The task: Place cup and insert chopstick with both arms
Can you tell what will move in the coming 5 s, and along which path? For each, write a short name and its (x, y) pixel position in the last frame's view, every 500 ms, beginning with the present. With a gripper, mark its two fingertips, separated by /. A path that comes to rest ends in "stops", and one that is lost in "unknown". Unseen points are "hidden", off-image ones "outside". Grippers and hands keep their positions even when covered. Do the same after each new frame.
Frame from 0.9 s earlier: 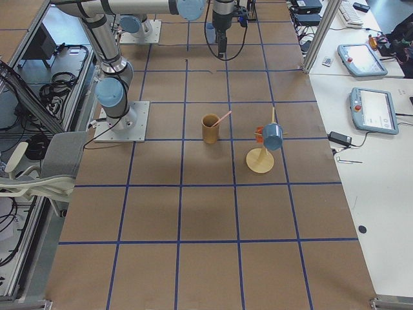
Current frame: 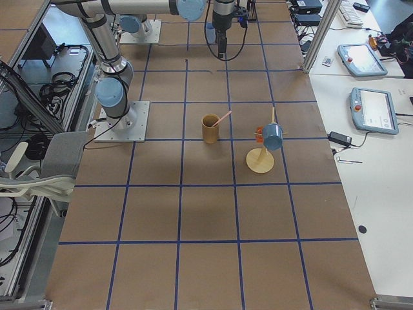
left gripper: outside outside outside outside outside outside (211, 23)/(211, 19) (211, 24)/(211, 22) (211, 26)/(211, 25) (214, 30)/(214, 28) (216, 36)/(216, 34)
right gripper: (221, 58)/(221, 54) (221, 59)/(221, 55) (221, 60)/(221, 56) (221, 62)/(221, 58) (221, 63)/(221, 59) (222, 83)/(222, 79) (222, 103)/(222, 99) (224, 114)/(224, 109) (225, 121)/(225, 116) (228, 118)/(228, 114) (231, 115)/(231, 112)

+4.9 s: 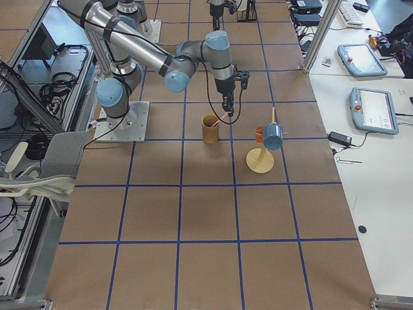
pink chopstick: (217, 121) (218, 119) (219, 118) (224, 97) (229, 77) (231, 60) (228, 47) (226, 37) (223, 39) (223, 47) (223, 53)
left gripper: (216, 33)/(216, 31) (216, 43)/(216, 41) (216, 54)/(216, 52) outside outside outside outside outside outside outside outside
right gripper: (230, 116)/(230, 113) (232, 112)/(232, 109) (234, 108)/(234, 105) (240, 88)/(239, 85) (245, 67)/(244, 65) (246, 49)/(245, 47) (241, 34)/(239, 32) (236, 21)/(234, 19) (232, 24)/(230, 22) (230, 27)/(228, 24) (229, 29)/(228, 26)

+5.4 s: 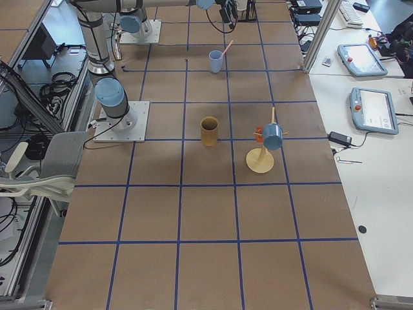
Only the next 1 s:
right gripper: (232, 28)/(231, 25) (236, 42)/(236, 39) (239, 52)/(239, 49)

